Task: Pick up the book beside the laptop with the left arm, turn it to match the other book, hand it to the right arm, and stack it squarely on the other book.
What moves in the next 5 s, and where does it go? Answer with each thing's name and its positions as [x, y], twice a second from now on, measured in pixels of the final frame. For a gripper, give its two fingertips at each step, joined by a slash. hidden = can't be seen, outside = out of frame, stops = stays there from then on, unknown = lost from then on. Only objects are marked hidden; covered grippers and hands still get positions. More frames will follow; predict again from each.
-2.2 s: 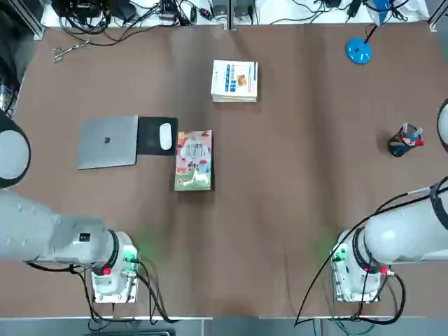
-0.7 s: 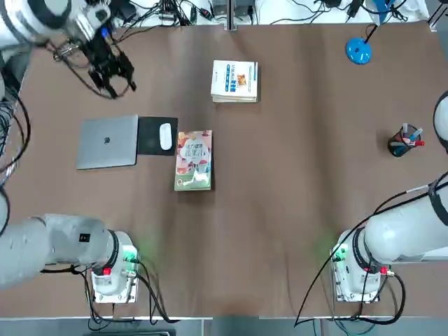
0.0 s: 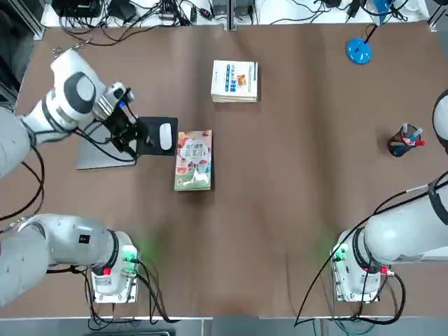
colorful pink and green book: [193, 160] [193, 160] [193, 160] [193, 160] [193, 160] [193, 160] [194, 159] [197, 157] [200, 152] [202, 143] [200, 115]
left gripper: [151, 145]/[137, 158] [167, 146]/[158, 165] [172, 156]/[162, 173] [177, 167]/[167, 180] [180, 169]/[170, 182] [183, 168]/[174, 180] [187, 165]/[179, 173] [188, 164]/[184, 169] [188, 161]/[186, 164] [189, 148]/[187, 152] [188, 118]/[186, 121]

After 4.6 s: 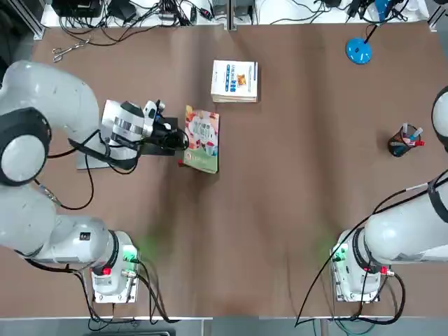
colorful pink and green book: [202, 139] [200, 108] [200, 75] [201, 56] [206, 47] [215, 48] [226, 57] [226, 63] [225, 69] [227, 72] [229, 74]
left gripper: [188, 144]/[187, 148] [188, 112]/[186, 115] [186, 79]/[185, 82] [187, 59]/[185, 61] [191, 46]/[189, 48] [199, 46]/[197, 48] [211, 55]/[209, 57] [210, 59]/[208, 61] [209, 64]/[207, 65] [211, 65]/[209, 67] [213, 66]/[211, 67]
right gripper: [361, 18]/[363, 18] [365, 21]/[367, 22] [365, 23]/[367, 24] [355, 29]/[357, 29] [332, 36]/[335, 36] [316, 41]/[318, 41] [305, 45]/[307, 45] stops

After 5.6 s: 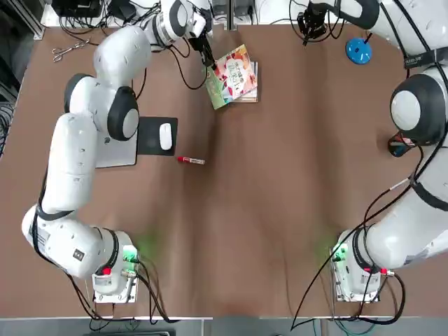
colorful pink and green book: [231, 77] [231, 78] [232, 81] [232, 85] [232, 87] [232, 87] [232, 87] [232, 87] [231, 86] [231, 84] [233, 81]
right gripper: [303, 45]/[305, 45] [296, 45]/[298, 45] [285, 44]/[287, 44] [274, 46]/[276, 46] [264, 51]/[266, 51] [246, 58]/[248, 58] [227, 66]/[230, 66] [221, 78]/[223, 78] [223, 80]/[225, 80] [225, 79]/[227, 79] [229, 75]/[231, 75]

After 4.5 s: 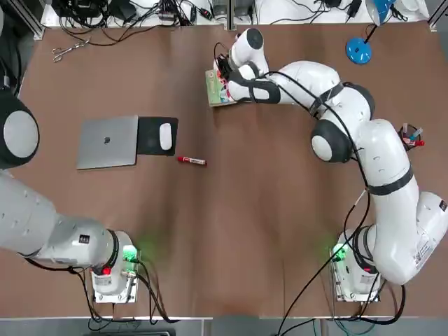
right gripper: [225, 79]/[227, 79] [229, 75]/[231, 75] [230, 74]/[232, 74] [232, 73]/[234, 73] [232, 73]/[234, 73] [247, 49]/[249, 49] [262, 24]/[264, 24] outside outside outside outside

